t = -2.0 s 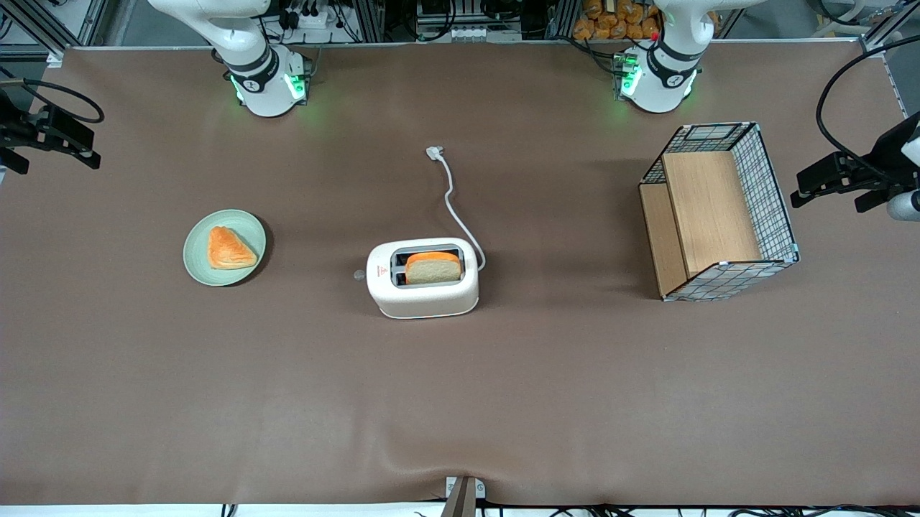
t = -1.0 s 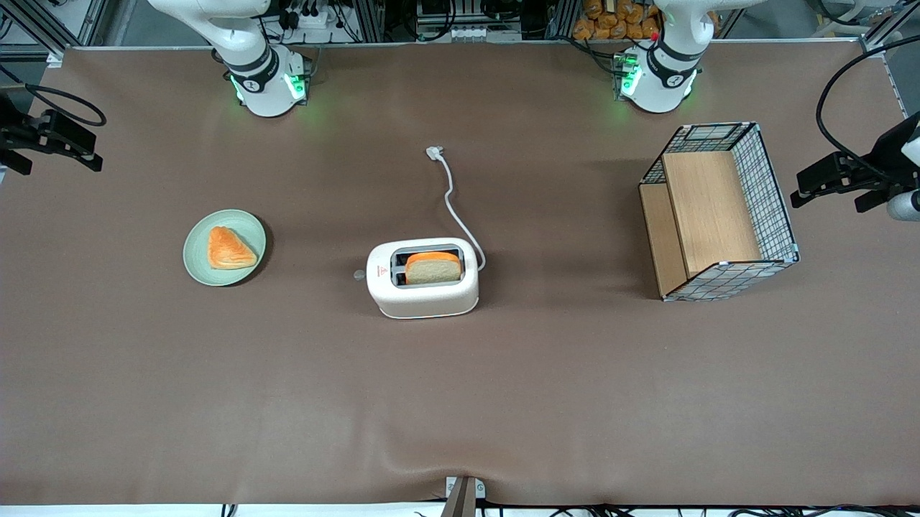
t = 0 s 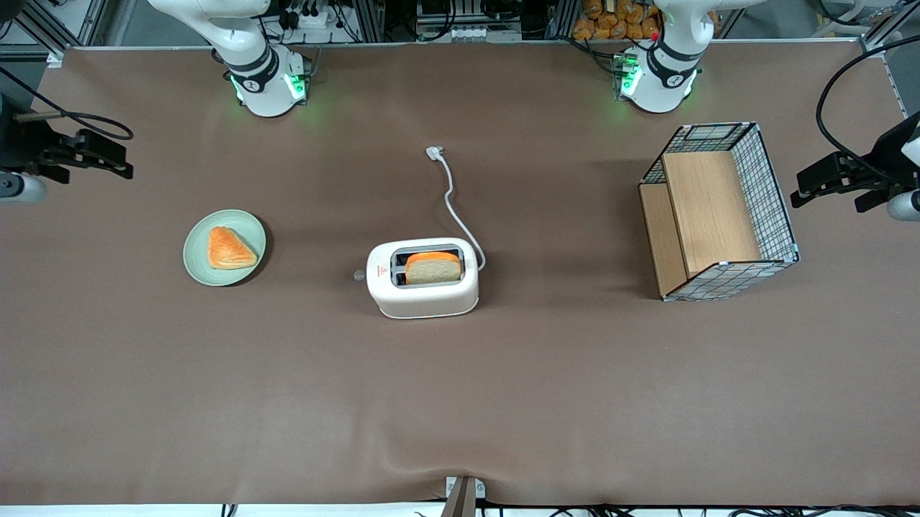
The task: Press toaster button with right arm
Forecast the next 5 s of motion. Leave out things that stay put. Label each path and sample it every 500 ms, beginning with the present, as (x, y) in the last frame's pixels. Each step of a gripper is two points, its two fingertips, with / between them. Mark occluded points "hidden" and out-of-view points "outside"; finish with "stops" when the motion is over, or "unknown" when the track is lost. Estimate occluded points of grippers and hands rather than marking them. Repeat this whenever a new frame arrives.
gripper: (73, 179)/(131, 174) (150, 186)/(183, 181) (226, 219)/(229, 219) (289, 244)/(289, 244) (326, 254)/(327, 254) (341, 260)/(341, 260) (349, 267)/(349, 267) (353, 271)/(353, 271) (357, 273)/(358, 273) (359, 276)/(360, 276) (361, 280)/(361, 280)

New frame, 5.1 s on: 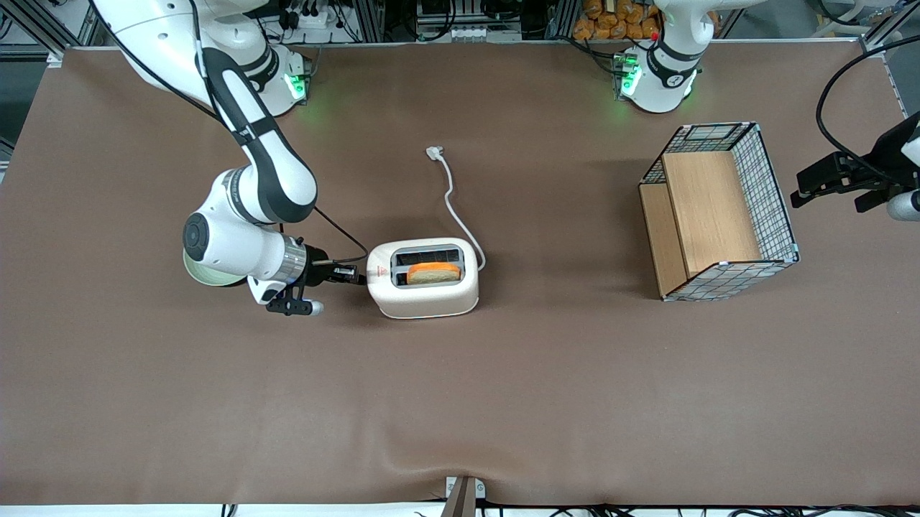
gripper: (361, 280)/(362, 280) (363, 282)/(363, 282) (364, 285)/(365, 285) (364, 285)/(365, 285) (364, 285)/(365, 285) (364, 285)/(364, 285) (356, 285)/(358, 285) (324, 292)/(346, 292) (255, 311)/(293, 303) (180, 306)/(223, 296) (84, 228)/(138, 223)

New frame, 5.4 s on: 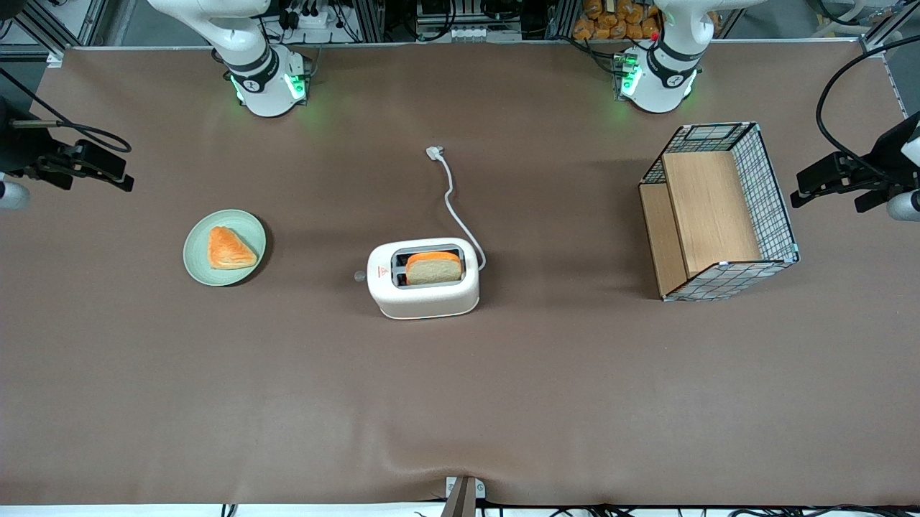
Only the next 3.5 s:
gripper: (75, 185)/(131, 187) (81, 185)/(136, 187) (58, 188)/(114, 192) (41, 185)/(101, 188) (36, 186)/(97, 189) (31, 184)/(90, 191) stops

